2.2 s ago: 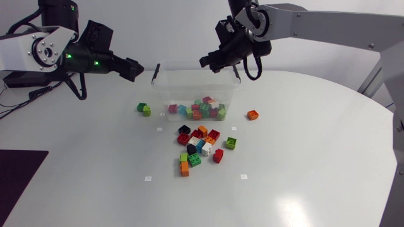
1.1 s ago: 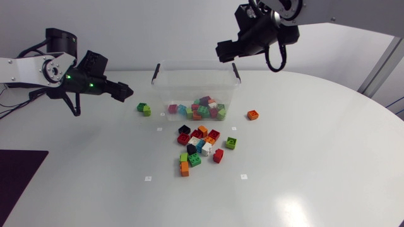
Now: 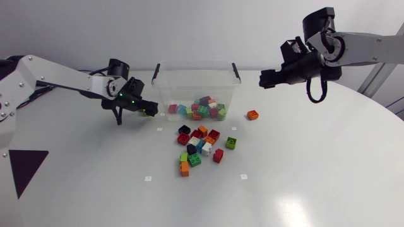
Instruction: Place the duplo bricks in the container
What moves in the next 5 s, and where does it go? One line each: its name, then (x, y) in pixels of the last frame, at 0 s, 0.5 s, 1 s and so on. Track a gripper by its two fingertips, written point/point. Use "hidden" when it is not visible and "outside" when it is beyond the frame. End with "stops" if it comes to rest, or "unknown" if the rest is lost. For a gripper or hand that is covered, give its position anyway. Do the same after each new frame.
lime green duplo brick: (146, 111) (146, 111) hidden (150, 110) (150, 110) (150, 110) (150, 110) (148, 110) (146, 109) (142, 99) (138, 81)
robot's left gripper: (141, 109)/(159, 114) (144, 112)/(158, 115) (148, 114)/(156, 116) (147, 120)/(152, 121) (143, 113)/(156, 117) (145, 112)/(158, 118) (147, 111)/(159, 118) (149, 112)/(158, 117) (150, 114)/(155, 117) (140, 103)/(145, 106) (138, 82)/(143, 85)
robot's right gripper: (257, 87)/(276, 85) (256, 95)/(274, 92) (258, 104)/(275, 101) (257, 107)/(273, 104) (256, 106)/(273, 103) (258, 105)/(274, 102) (257, 106)/(274, 103) (257, 108)/(273, 105) (257, 109)/(273, 106) (248, 113)/(264, 110) (246, 115)/(260, 111)

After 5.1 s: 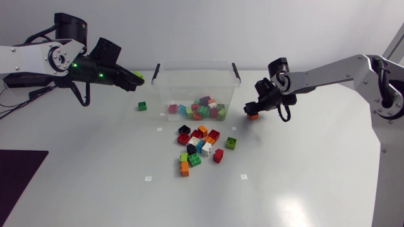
lime green duplo brick: (138, 78) (147, 69) (159, 68) (170, 94) (174, 113) stops
orange duplo brick: (252, 115) (255, 115) (261, 102) (260, 84) (245, 70) (228, 64) (219, 78) (214, 95) (215, 109) stops
robot's left gripper: (139, 81)/(145, 84) (146, 75)/(152, 78) (159, 69)/(166, 72) (168, 72)/(179, 78) (149, 61)/(167, 70) (127, 60)/(146, 69) (122, 76)/(140, 84) (124, 87)/(139, 95) (132, 94)/(143, 104) (136, 98)/(144, 110) (138, 103)/(145, 114)
robot's right gripper: (247, 115)/(259, 112) (250, 117)/(256, 116) (256, 105)/(262, 103) (255, 84)/(263, 82) (240, 72)/(248, 70) (224, 64)/(232, 62) (215, 73)/(222, 70) (205, 75)/(222, 69) (209, 80)/(230, 72) (221, 86)/(242, 77) (225, 83)/(247, 75)

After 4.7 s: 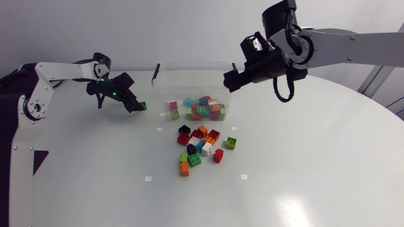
green duplo brick: (142, 106) (142, 106) (144, 107) (143, 111) (134, 93) (150, 76) (164, 67) (176, 67) (179, 86) (183, 105) (184, 108)
lime green duplo brick: (230, 143) (230, 143) (230, 143) (230, 143) (230, 143) (230, 143) (231, 143) (231, 137) (230, 114) (229, 90) (222, 80)
robot's left gripper: (137, 99)/(145, 111) (139, 104)/(145, 114) (142, 107)/(145, 112) (142, 111)/(144, 115) (132, 95)/(135, 100) (147, 76)/(151, 82) (162, 65)/(168, 70) (173, 68)/(179, 72) (172, 68)/(186, 78) (155, 51)/(175, 67) (162, 98)/(173, 122)
robot's right gripper: (223, 87)/(243, 79) (229, 88)/(251, 79) (235, 104)/(256, 95) (236, 121)/(254, 109) (232, 147)/(245, 132) (230, 158)/(240, 142) (227, 151)/(236, 137) (229, 147)/(232, 142) (236, 135)/(240, 128) (228, 98)/(233, 92) (217, 83)/(222, 78)

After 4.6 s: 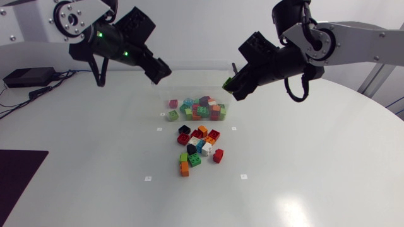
lime green duplo brick: (229, 86) (221, 79) (213, 74) (215, 85) (219, 101) stops
orange duplo brick: (184, 169) (184, 169) (184, 169) (184, 169) (184, 169) (184, 169) (185, 170) (186, 171) (184, 170) (177, 164) (167, 147)
robot's left gripper: (154, 58)/(172, 76) (164, 107)/(174, 132) (174, 138)/(179, 166) (174, 156)/(176, 184) (178, 165)/(178, 193) (183, 164)/(183, 191) (184, 165)/(184, 188) (185, 169)/(186, 182) (187, 171)/(187, 181) (178, 164)/(178, 174) (167, 148)/(168, 159)
robot's right gripper: (225, 91)/(230, 85) (215, 81)/(221, 77) (210, 77)/(216, 73) (205, 75)/(218, 68) (214, 68)/(233, 58) (230, 82)/(249, 72) (235, 93)/(255, 81) (229, 143)/(245, 126) (227, 171)/(239, 153) (215, 167)/(226, 149) (213, 165)/(221, 152)

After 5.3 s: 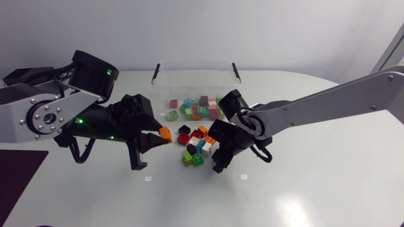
orange duplo brick: (165, 135) (163, 98) (167, 71) (175, 70) (181, 104) (181, 105) (181, 106) (181, 106) (181, 106) hidden hidden
red duplo brick: hidden (221, 147) (222, 120) hidden hidden hidden (209, 69) (211, 103) stops
robot's left gripper: (165, 134)/(167, 145) (164, 98)/(168, 107) (166, 72)/(172, 78) (172, 71)/(179, 75) (165, 64)/(183, 76) (157, 78)/(173, 98) (175, 119)/(183, 143) (178, 141)/(187, 164) (180, 147)/(190, 167) (183, 153)/(189, 167) (182, 158)/(185, 166)
robot's right gripper: (214, 163)/(220, 154) (219, 153)/(223, 146) (219, 126)/(225, 119) (217, 95)/(224, 90) (211, 82)/(218, 78) (209, 75)/(215, 71) (206, 72)/(215, 68) (208, 72)/(226, 64) (228, 78)/(248, 69) (235, 105)/(256, 93) (218, 141)/(237, 126)

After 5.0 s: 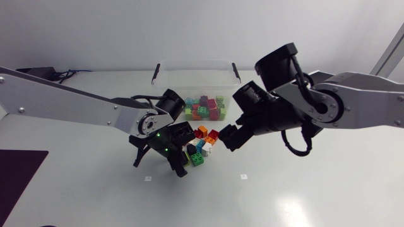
lime green duplo brick: (186, 159) (178, 158) (170, 148) (151, 124) (141, 101) (150, 87) (159, 73) (167, 72) (173, 91) (179, 109) (179, 109)
green duplo brick: (198, 159) (198, 159) (198, 159) (198, 159) (196, 161) (203, 146) (210, 131) (214, 113) (214, 90) (213, 67) (210, 68)
robot's left gripper: (182, 158)/(185, 166) (175, 158)/(179, 166) (167, 147)/(171, 154) (148, 123)/(153, 130) (138, 101)/(144, 108) (138, 78)/(146, 84) (151, 68)/(158, 74) (165, 66)/(172, 70) (162, 64)/(180, 75) (154, 79)/(171, 98) (170, 109)/(177, 133)
robot's right gripper: (218, 141)/(237, 126) (207, 162)/(225, 146) (194, 168)/(214, 154) (189, 171)/(207, 159) (189, 170)/(203, 161) (195, 167)/(202, 163) (208, 149)/(216, 145) (216, 116)/(224, 113) (211, 85)/(219, 83) (210, 77)/(218, 76) (205, 77)/(219, 75)

